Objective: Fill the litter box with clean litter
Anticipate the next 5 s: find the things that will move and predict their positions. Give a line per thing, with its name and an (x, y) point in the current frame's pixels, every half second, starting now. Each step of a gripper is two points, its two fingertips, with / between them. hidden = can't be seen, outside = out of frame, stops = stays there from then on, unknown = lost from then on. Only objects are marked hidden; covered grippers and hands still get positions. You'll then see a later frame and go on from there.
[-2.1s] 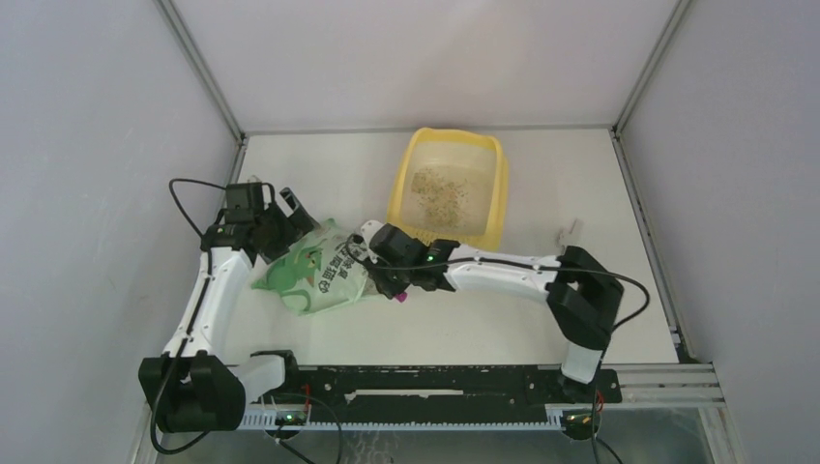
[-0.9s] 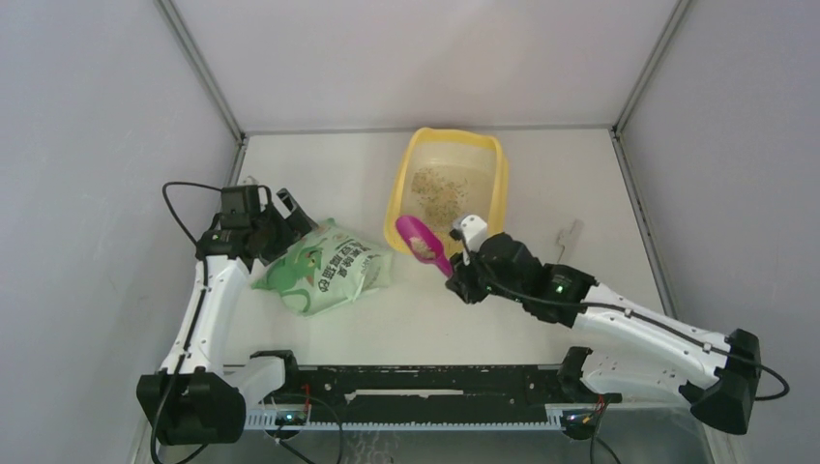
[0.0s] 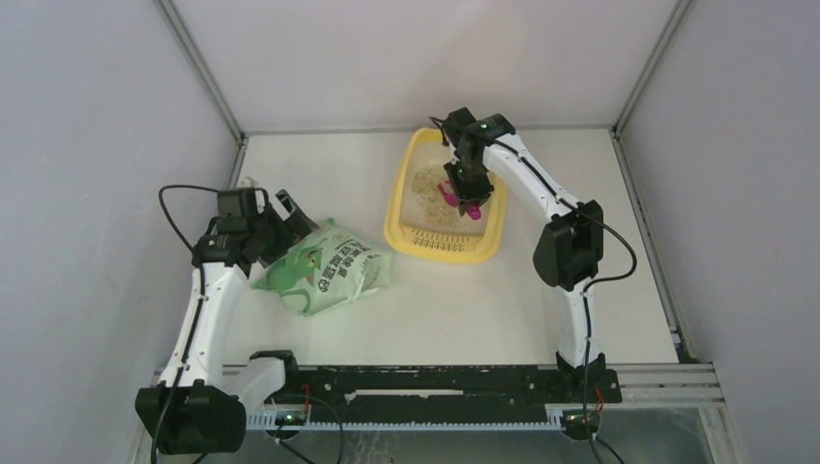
magenta scoop: (459, 199) (464, 204) (465, 208) (467, 188) (447, 176) (447, 167) (541, 180) (548, 193) (545, 196) (539, 204) (539, 204)
robot's left gripper: (288, 249)/(316, 227) (287, 247)/(315, 225) (289, 247)/(317, 225) (293, 242)/(320, 221) (302, 242)/(327, 222) (302, 242)/(327, 222) (300, 244)/(326, 223) (305, 247)/(333, 227) (315, 238)/(342, 219) (327, 234)/(355, 218) (350, 222)/(361, 218)
robot's right gripper: (466, 212)/(473, 210) (469, 216)/(477, 214) (462, 222)/(469, 224) (460, 197)/(463, 204) (440, 189)/(439, 197) (441, 171)/(444, 178) (540, 208)/(547, 211) (546, 221)/(554, 222) (540, 216)/(548, 217) (525, 225)/(554, 228) (515, 188)/(545, 191)

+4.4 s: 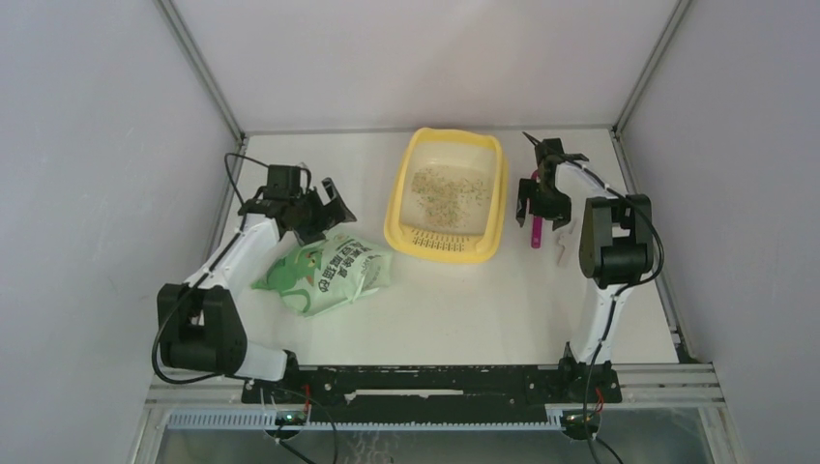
yellow litter box: (447, 196) (450, 195) (453, 194) (459, 192) (467, 190) stops
robot's left gripper: (326, 236)/(354, 219) (343, 223)/(360, 216) (380, 231)/(387, 229) (398, 224)/(406, 223) (398, 213)/(406, 211) (366, 216)/(393, 206) (279, 220)/(309, 196) (258, 263)/(286, 235) (252, 274)/(279, 244) (255, 275)/(282, 245) (259, 273)/(285, 244)
robot's right gripper: (525, 225)/(553, 228) (517, 189)/(547, 192) (511, 206)/(541, 209) (523, 210)/(553, 216) (547, 221)/(577, 230) (487, 223)/(509, 220) (401, 297)/(406, 273) (341, 330)/(337, 306) (322, 327)/(317, 305) (322, 297)/(322, 297) (323, 267)/(323, 267)

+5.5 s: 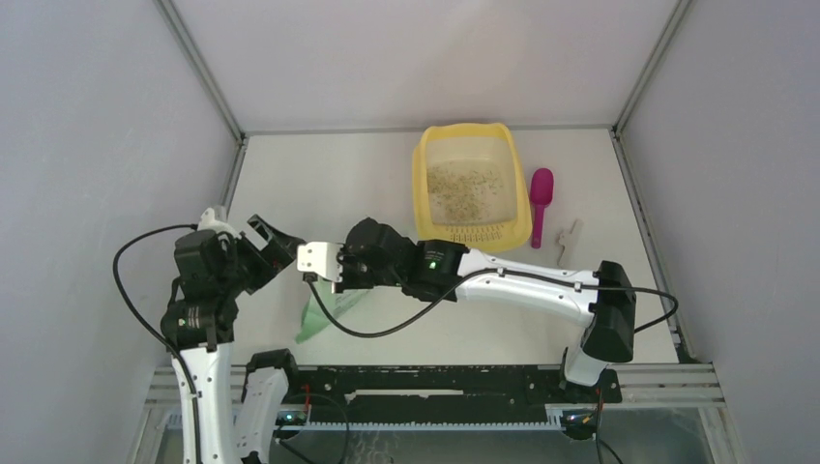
green litter bag: (346, 283) (391, 278) (400, 256) (389, 253) stops
robot's left gripper: (275, 264)/(302, 241) (282, 254)/(307, 233) (288, 260)/(312, 239) (309, 268)/(327, 243) (305, 245)/(322, 228) (308, 248)/(325, 235) (310, 238)/(327, 229) (309, 232)/(328, 226) (308, 228)/(326, 223) (304, 224)/(322, 220) (328, 230)/(347, 230)
robot's right gripper: (337, 265)/(337, 265) (377, 240)/(377, 240) (362, 227)/(362, 227) (353, 233)/(353, 233) (343, 235)/(345, 218) (415, 203)/(429, 177) (447, 239)/(460, 218) (443, 243)/(454, 223) (426, 243)/(432, 224) (426, 237)/(427, 235) (439, 236)/(439, 236)

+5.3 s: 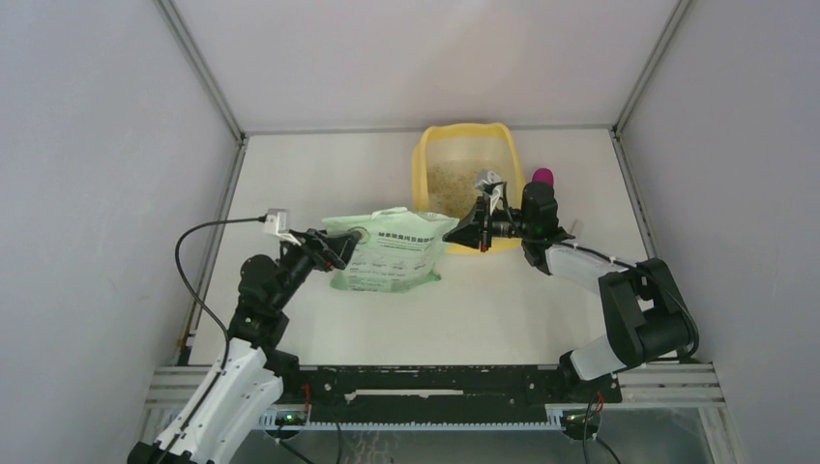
green litter bag: (388, 249) (389, 250) (374, 250) (369, 249) (368, 247) (368, 247) (368, 248) (374, 249) (386, 252) stops
robot's left gripper: (335, 230)/(358, 232) (349, 232)/(349, 232) (332, 239)/(332, 239) (321, 235)/(321, 235) (320, 237)/(321, 237) (320, 238)/(321, 238) (320, 239)/(321, 239) (323, 240)/(323, 240) (341, 241)/(342, 241) (345, 234)/(345, 234) (343, 233)/(344, 233)
robot's right gripper: (444, 235)/(444, 235) (445, 235)/(445, 235) (446, 236)/(446, 236) (443, 240)/(445, 232) (420, 227)/(420, 217) (428, 219)/(430, 210) (411, 228)/(410, 218) (410, 228)/(410, 228) (432, 240)/(432, 240) (433, 257)/(432, 242) (412, 269)/(412, 251)

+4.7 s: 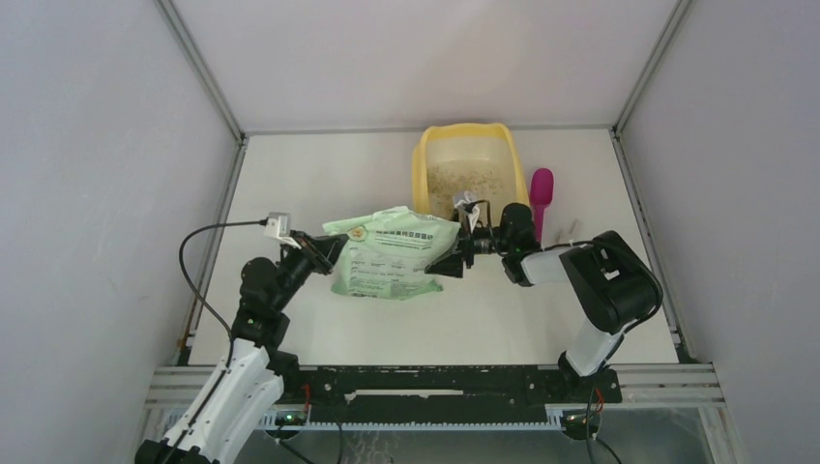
green litter bag: (391, 254) (384, 251) (408, 245) (414, 245) (416, 240) (415, 239) (415, 238) (420, 240) (418, 245) (415, 246) (413, 251)
robot's left gripper: (344, 234)/(345, 234) (342, 232)/(342, 232) (338, 232)/(345, 232) (355, 243)/(365, 246) (345, 248)/(361, 253) (362, 263)/(377, 268) (375, 255)/(387, 263) (389, 256)/(389, 256) (385, 255)/(385, 255) (382, 254)/(382, 254) (376, 258)/(376, 258)
robot's right gripper: (424, 268)/(423, 251) (410, 255)/(410, 255) (434, 245)/(434, 245) (442, 246)/(442, 246) (444, 237)/(444, 237) (444, 236)/(444, 236) (444, 236)/(444, 236) (445, 239)/(445, 239) (442, 251)/(439, 239) (431, 251)/(431, 251) (438, 252)/(438, 252)

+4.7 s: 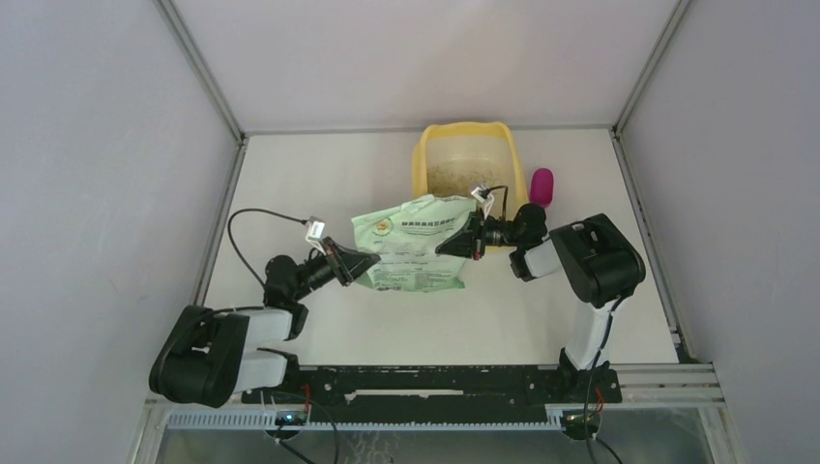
green litter bag: (414, 245) (411, 258) (408, 264) (404, 265) (405, 265) (404, 268) (403, 281) (406, 273) (411, 253) (410, 280) (423, 284)
robot's left gripper: (378, 254)/(378, 254) (374, 261)/(374, 261) (370, 262)/(370, 262) (363, 257)/(367, 261) (363, 254)/(368, 259) (366, 256)/(366, 256) (361, 267)/(361, 267) (360, 268)/(360, 268) (361, 252)/(361, 252) (356, 280)/(356, 280) (359, 290)/(362, 289)
robot's right gripper: (436, 247)/(436, 247) (439, 261)/(439, 258) (435, 272)/(434, 268) (430, 268)/(430, 262) (431, 267)/(432, 261) (434, 263)/(434, 261) (435, 279)/(435, 279) (440, 271)/(440, 271) (445, 258)/(445, 258) (441, 302)/(441, 302) (455, 304)/(455, 304)

